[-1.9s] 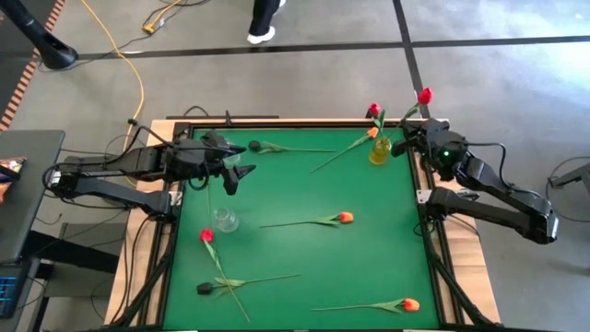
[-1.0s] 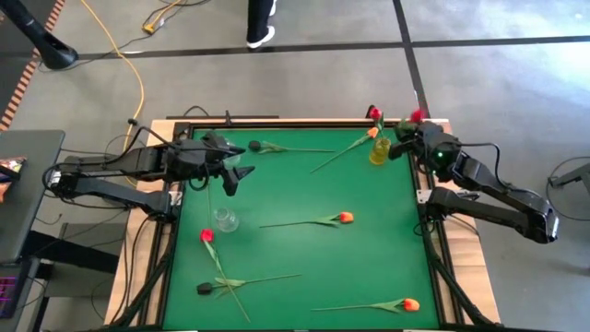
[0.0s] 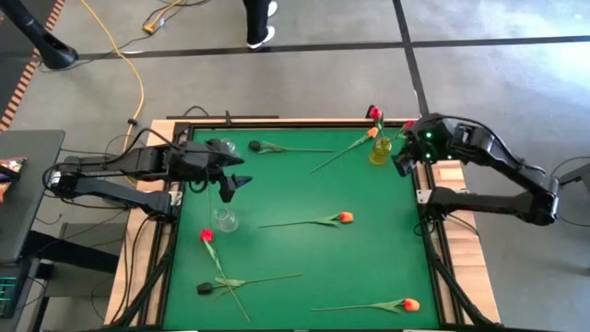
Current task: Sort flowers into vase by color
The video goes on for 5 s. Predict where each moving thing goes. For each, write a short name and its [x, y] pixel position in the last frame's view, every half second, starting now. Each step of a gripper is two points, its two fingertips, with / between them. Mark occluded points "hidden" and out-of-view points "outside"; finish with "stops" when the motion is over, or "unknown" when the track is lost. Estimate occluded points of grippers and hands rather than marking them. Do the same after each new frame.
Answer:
red tulip: [221, 269] [221, 269] [221, 269] [221, 269] [221, 269] [221, 269] [219, 268] [232, 256] [243, 232] [250, 212] [258, 202]
robot's left gripper: [244, 163]/[252, 179] [246, 212]/[240, 231] [241, 248]/[231, 267] [232, 262]/[218, 277] [230, 262]/[216, 277] [224, 264]/[215, 273] [217, 273]/[216, 274] [239, 258]/[238, 258] [249, 237]/[249, 237] [267, 196]/[267, 196] [277, 181]/[277, 181]
robot's right gripper: [390, 158]/[401, 150] [385, 187]/[391, 178] [375, 215]/[378, 203] [370, 227]/[373, 214] [369, 225]/[372, 212] [366, 218]/[370, 205] [366, 215]/[369, 203] [364, 215]/[367, 203] [346, 218]/[342, 202] [330, 204]/[325, 184] [308, 184]/[308, 171]

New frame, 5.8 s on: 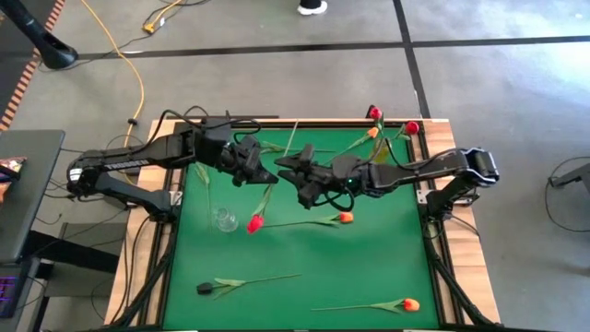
red tulip: [271, 187] [272, 188] [280, 193] [334, 167] [404, 109] [418, 75] [405, 80] [398, 91] [394, 97] [391, 103] [388, 108]
robot's left gripper: [277, 181]/[277, 181] [277, 181]/[277, 181] [278, 173]/[279, 173] [259, 127]/[263, 134] [253, 121]/[257, 128] [258, 125]/[263, 131] stops
robot's right gripper: [277, 172]/[275, 160] [276, 166]/[276, 162] [279, 173]/[279, 172] [318, 166]/[318, 165] [394, 112]/[394, 111] [404, 75]/[404, 75] [399, 84]/[399, 83] [390, 103]/[391, 102] [390, 108]/[390, 107] [388, 114]/[388, 114] [386, 118]/[388, 117]

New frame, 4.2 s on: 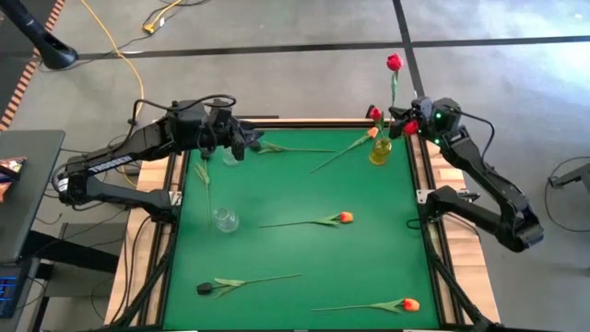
red tulip: [393, 100] [390, 105] [387, 108] [385, 108] [383, 108] [382, 108] [381, 108] [381, 108] [377, 109] stops
red tulip: [380, 129] [380, 126] [380, 126] [378, 131] [376, 136] stops
robot's right gripper: [390, 108]/[390, 108] [387, 116]/[388, 116] [385, 119]/[389, 118] [383, 120]/[390, 117] [383, 123]/[390, 119] [386, 115]/[393, 111] [385, 115]/[393, 112] [386, 115]/[392, 112] [380, 117]/[389, 113] stops

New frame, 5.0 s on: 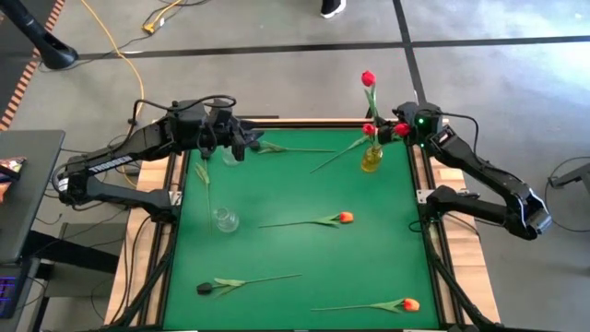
red tulip: [389, 138] [389, 139] [389, 139] [389, 139] [389, 136] [389, 134] [387, 134] [386, 132] [385, 130] stops
red tulip: [374, 112] [374, 112] [374, 112] [374, 112] [375, 112] [374, 112] [374, 112] [373, 112] [372, 112] [367, 113] [357, 119]
robot's right gripper: [377, 117]/[392, 111] [376, 118]/[393, 110] [378, 117]/[391, 111] [383, 115]/[387, 113] [388, 111]/[396, 109] [387, 110]/[398, 109] [385, 111]/[393, 111] [378, 113]/[393, 112] [385, 107]/[400, 110] [379, 107]/[390, 114] [383, 102]/[391, 112]

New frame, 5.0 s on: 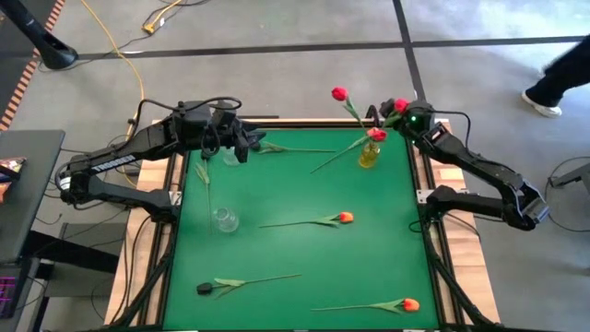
robot's right gripper: [383, 102]/[391, 112] [385, 104]/[400, 107] [390, 104]/[408, 104] [387, 102]/[401, 107] [377, 104]/[387, 111] [379, 105]/[391, 109] [387, 101]/[401, 105] [386, 97]/[403, 97] [386, 89]/[398, 95] [382, 92]/[395, 95] [380, 96]/[397, 90]

